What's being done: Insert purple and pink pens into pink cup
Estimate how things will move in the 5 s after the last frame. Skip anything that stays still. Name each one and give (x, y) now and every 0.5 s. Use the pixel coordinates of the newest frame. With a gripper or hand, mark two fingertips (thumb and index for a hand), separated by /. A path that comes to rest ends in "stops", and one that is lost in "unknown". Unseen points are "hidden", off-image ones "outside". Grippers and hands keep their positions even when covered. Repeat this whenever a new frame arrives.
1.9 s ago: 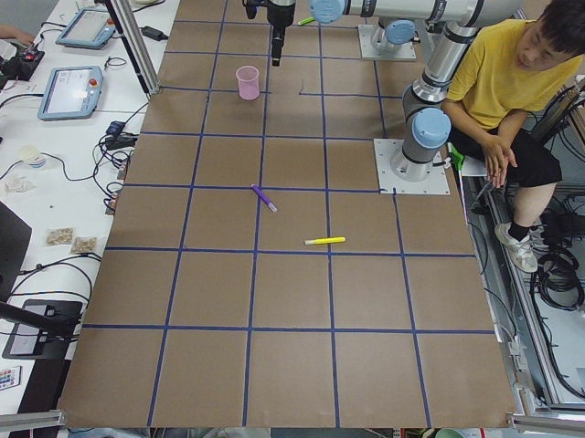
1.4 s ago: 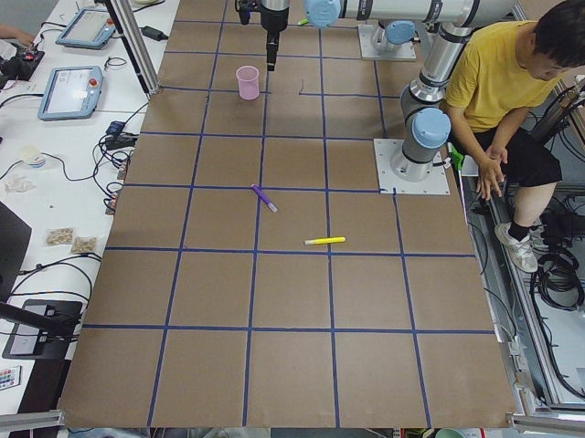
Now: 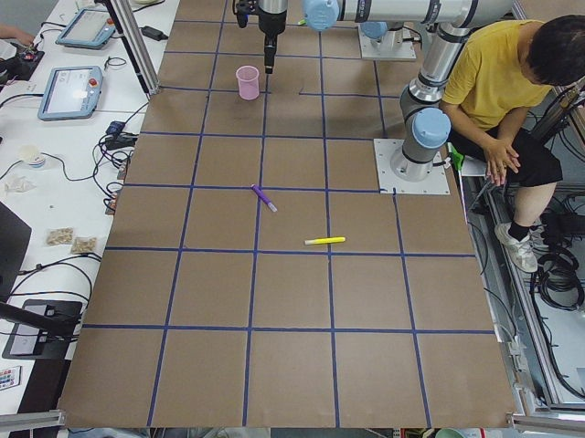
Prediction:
left gripper: (269, 74)/(271, 68) (270, 75)/(271, 68) (262, 111)/(270, 101) (252, 152)/(268, 137) (247, 170)/(266, 155) (244, 178)/(265, 164) (244, 182)/(266, 168) (244, 187)/(266, 173) (244, 192)/(264, 179) (245, 190)/(260, 181) (247, 188)/(256, 182)
hand of person in yellow on the left: (518, 165)/(505, 182) (501, 173)/(500, 187) (493, 176)/(492, 188) (486, 179)/(483, 189) (486, 179)/(483, 189) (490, 178)/(488, 188) (487, 177)/(490, 188) (484, 177)/(489, 188) (484, 177)/(488, 186) (487, 175)/(490, 184) (491, 174)/(491, 181)
hand of person in yellow on the right: (516, 155)/(502, 171) (502, 167)/(493, 173) (497, 170)/(488, 177) (492, 173)/(485, 180) (493, 175)/(486, 183) (497, 176)/(490, 186) (495, 175)/(487, 183) (492, 174)/(484, 180) (492, 172)/(484, 179) (494, 171)/(487, 177) (497, 169)/(491, 174)

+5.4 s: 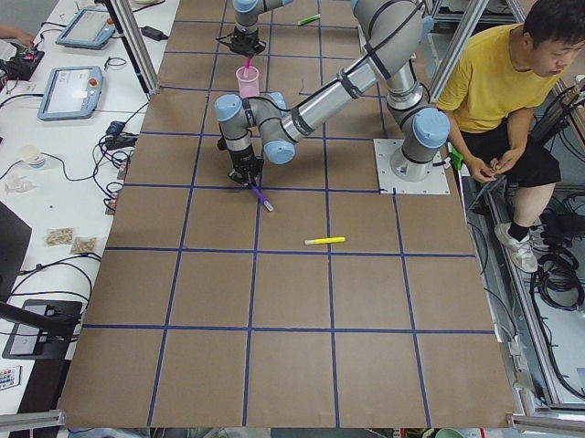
purple pen: (261, 197) (256, 172) (251, 145) (250, 93) (241, 76) (233, 62) (234, 57) (237, 61) (239, 67) (242, 74) (243, 77)
left gripper: (249, 186)/(253, 183) (243, 161)/(248, 158) (238, 134)/(244, 131) (236, 82)/(241, 79) (229, 70)/(232, 67) (221, 61)/(224, 56) (224, 57)/(226, 52) (227, 59)/(230, 55) (228, 65)/(232, 61) (230, 71)/(233, 67) (230, 72)/(235, 66)
right gripper: (247, 58)/(251, 58) (236, 40)/(251, 44) (227, 24)/(250, 30) outside outside outside outside outside outside outside outside
hand of person in yellow on the left: (494, 172)/(492, 179) (497, 165)/(497, 172) (501, 158)/(503, 165) (499, 161)/(501, 169) stops
hand of person in yellow on the right: (498, 168)/(494, 172) (501, 160)/(497, 167) (504, 154)/(500, 162) (504, 161)/(498, 168) (503, 159)/(498, 166) stops

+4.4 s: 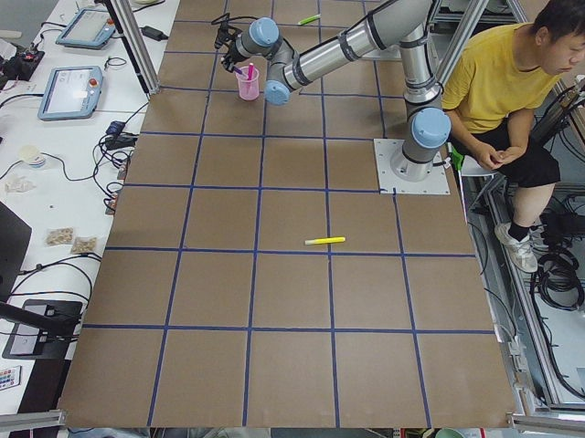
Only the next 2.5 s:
left gripper: (229, 70)/(233, 67) (230, 72)/(235, 66) (231, 74)/(236, 65) (238, 75)/(242, 66) (251, 75)/(253, 67) (260, 75)/(261, 68)

